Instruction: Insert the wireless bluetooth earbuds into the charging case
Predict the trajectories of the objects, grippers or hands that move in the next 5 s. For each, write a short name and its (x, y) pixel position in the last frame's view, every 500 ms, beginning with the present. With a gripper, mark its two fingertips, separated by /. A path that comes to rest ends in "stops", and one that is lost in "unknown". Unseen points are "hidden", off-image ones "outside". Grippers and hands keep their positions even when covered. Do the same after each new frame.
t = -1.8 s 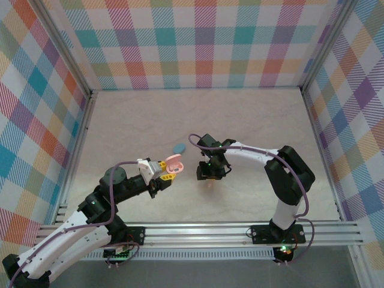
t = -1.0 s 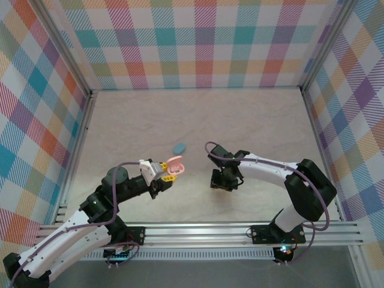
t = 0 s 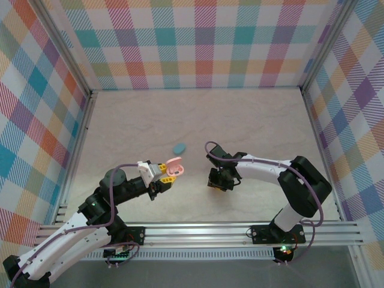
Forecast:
pink charging case: (175, 167) (175, 167) (176, 167) (178, 166) (179, 166) (181, 167) (182, 167) (184, 168) (185, 169) stops
pink earbud: (172, 171) (173, 171) (174, 171) (175, 170) (177, 171) (178, 171) (180, 171) (181, 172) (182, 173) stops
robot's left gripper: (172, 170)/(175, 176) (172, 170)/(176, 176) (173, 170)/(177, 177) (176, 168)/(179, 175) (178, 168)/(181, 175) (178, 169)/(181, 175) (179, 169)/(182, 176) (182, 169)/(185, 176) (184, 172)/(186, 179) (184, 173)/(186, 180) (184, 175)/(186, 182)
robot's right gripper: (211, 186)/(216, 187) (212, 185)/(216, 186) (213, 177)/(216, 177) (212, 167)/(215, 166) (207, 165)/(209, 163) (200, 166)/(202, 163) (198, 170)/(199, 167) (197, 172)/(197, 168) (196, 169)/(196, 165) (197, 172)/(196, 168) (196, 173)/(194, 170)

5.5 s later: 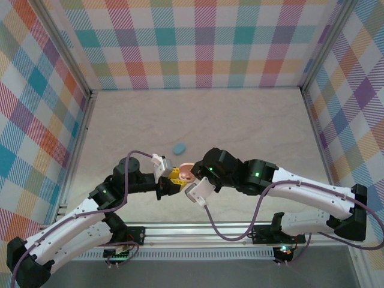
pink charging case: (187, 173) (188, 172) (188, 168) (187, 167) (186, 166) (184, 164) (181, 161) stops
pink earbud: (191, 176) (192, 175) (191, 171) (191, 169) (192, 166) (202, 171) (219, 182) (229, 188) (229, 188) (229, 188) hidden
pink earbud: (184, 176) (184, 175) (184, 171) (183, 170) (182, 169) (180, 167) (178, 165) stops
robot's left gripper: (184, 176)/(186, 182) (186, 175)/(188, 181) (185, 171)/(187, 178) (185, 170)/(187, 176) (185, 169)/(187, 176) (183, 167)/(186, 174) (177, 164)/(181, 170) stops
robot's right gripper: (196, 175)/(192, 171) (197, 174)/(190, 167) (197, 170)/(189, 161) (192, 169)/(185, 157) (192, 168)/(185, 157) (193, 167)/(187, 153) (210, 137)/(218, 123) (231, 147)/(241, 145) (233, 181)/(239, 183) (230, 185)/(234, 185) (228, 187)/(233, 187)

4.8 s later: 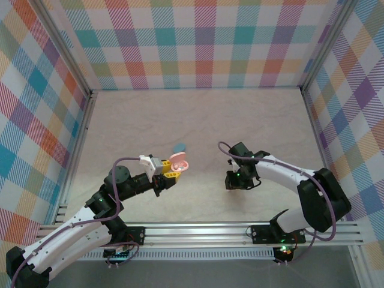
robot's right gripper: (228, 187)/(233, 187) (226, 186)/(231, 186) (225, 188)/(230, 188) (227, 179)/(230, 179) (224, 151)/(226, 150) (196, 155)/(198, 153) (190, 156)/(192, 155) (188, 160)/(190, 158) (186, 162)/(188, 161) (185, 164)/(189, 160) (185, 165)/(189, 161)

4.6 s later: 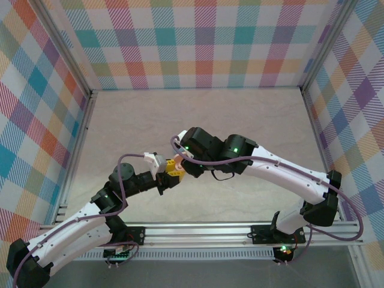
pink charging case: (182, 163) (181, 162) (181, 161) (180, 160) (180, 160) (180, 161) (181, 161) (183, 162) (185, 162) (188, 162) (191, 160)
robot's left gripper: (181, 165)/(184, 171) (180, 165)/(184, 171) (179, 165)/(183, 171) (179, 164)/(182, 170) (179, 164)/(182, 170) (179, 165)/(182, 171) (179, 164)/(182, 170) (179, 164)/(183, 170) (184, 164)/(187, 170) (186, 162)/(189, 169) (187, 160)/(190, 167)
robot's right gripper: (185, 164)/(189, 160) (185, 165)/(189, 161) (183, 164)/(188, 160) (180, 162)/(185, 157) (183, 161)/(187, 158) (183, 163)/(187, 160) (184, 164)/(189, 160) (188, 150)/(197, 145) (180, 143)/(188, 138) (186, 153)/(194, 149) (199, 150)/(209, 149)

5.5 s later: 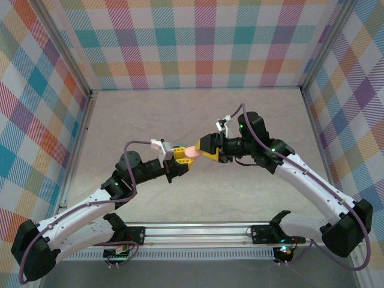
pink charging case: (193, 152) (196, 148) (200, 144) (204, 141) (200, 157) (199, 162) (201, 158) (202, 156) stops
robot's left gripper: (190, 153)/(193, 159) (194, 150)/(197, 155) (195, 147)/(199, 154) (183, 143)/(195, 163) (158, 153)/(178, 160) (147, 156)/(168, 159) (145, 157)/(166, 159) (145, 157)/(166, 159) (131, 144)/(154, 145) (125, 138)/(148, 138) (118, 146)/(139, 144)
robot's right gripper: (196, 148)/(203, 154) (194, 146)/(197, 152) (196, 145)/(197, 149) (202, 141)/(204, 145) (198, 156)/(202, 159) (196, 160)/(200, 162) (198, 158)/(205, 160) (198, 155)/(215, 158) (217, 137)/(238, 135) (255, 144)/(277, 145) (259, 138)/(280, 140)

